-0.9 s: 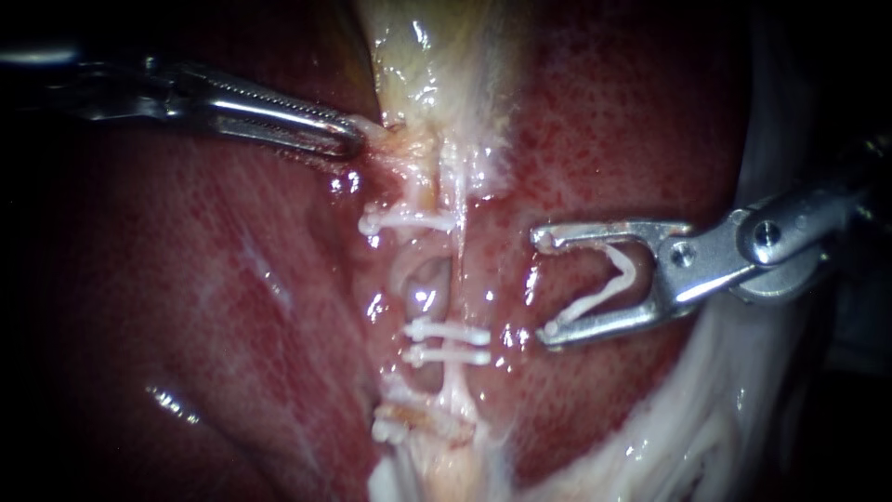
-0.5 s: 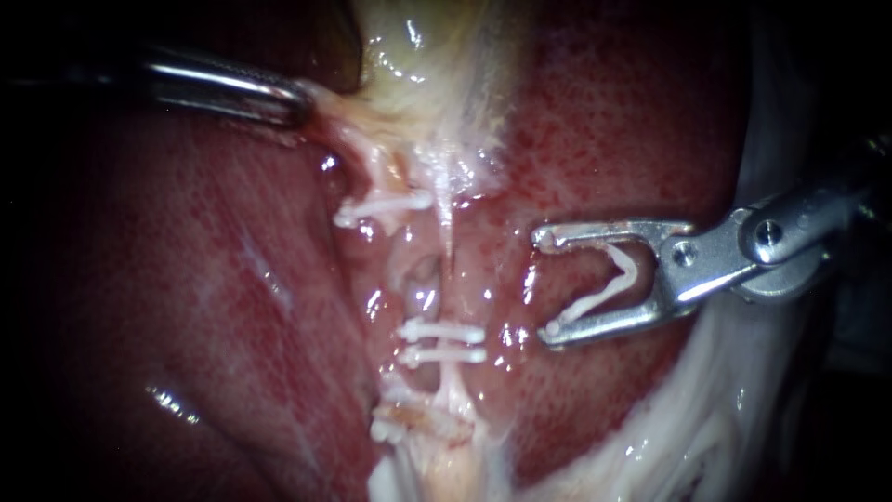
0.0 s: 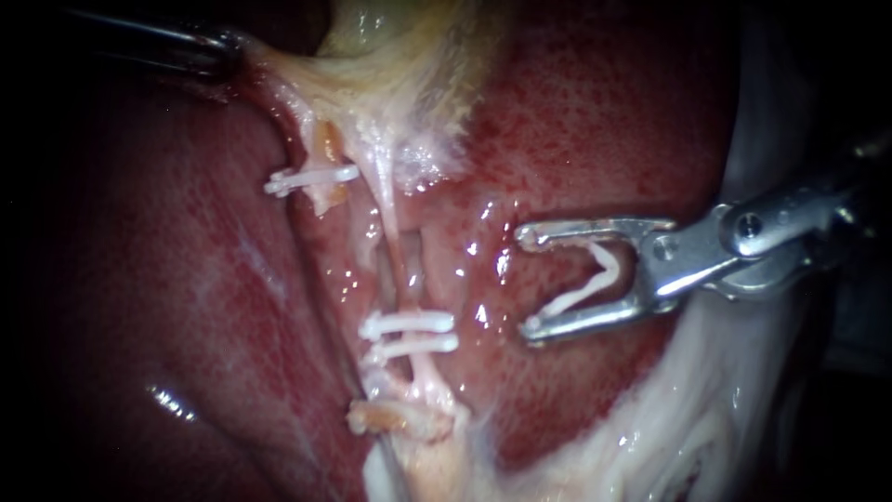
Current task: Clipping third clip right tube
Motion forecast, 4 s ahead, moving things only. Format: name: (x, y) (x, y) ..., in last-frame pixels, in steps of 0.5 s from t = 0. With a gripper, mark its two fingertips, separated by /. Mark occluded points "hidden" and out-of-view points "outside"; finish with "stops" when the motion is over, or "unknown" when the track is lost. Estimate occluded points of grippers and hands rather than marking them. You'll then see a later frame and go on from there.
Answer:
white surgical clip: (576, 279) (477, 273) (432, 266) (402, 260) (396, 258) (392, 260) (390, 261) (398, 260) (401, 259)
thin pink tube: (404, 271) (404, 273) (388, 273) (376, 273) (378, 274) (388, 274) (398, 275) (412, 278) (421, 279)
closed white clip: (408, 323) (410, 323) (398, 327) (389, 329) (390, 330) (398, 331) (407, 333) (417, 335) (425, 336)
closed white clip: (413, 346) (415, 347) (403, 352) (395, 354) (396, 354) (405, 355) (413, 358) (421, 360) (428, 360)
right gripper: (517, 234)/(523, 333) (425, 238)/(417, 318) (376, 236)/(374, 306) (345, 233)/(345, 296) (339, 232)/(337, 292) (334, 233)/(334, 295) (330, 236)/(333, 298) (337, 251)/(340, 284) (341, 258)/(344, 271)

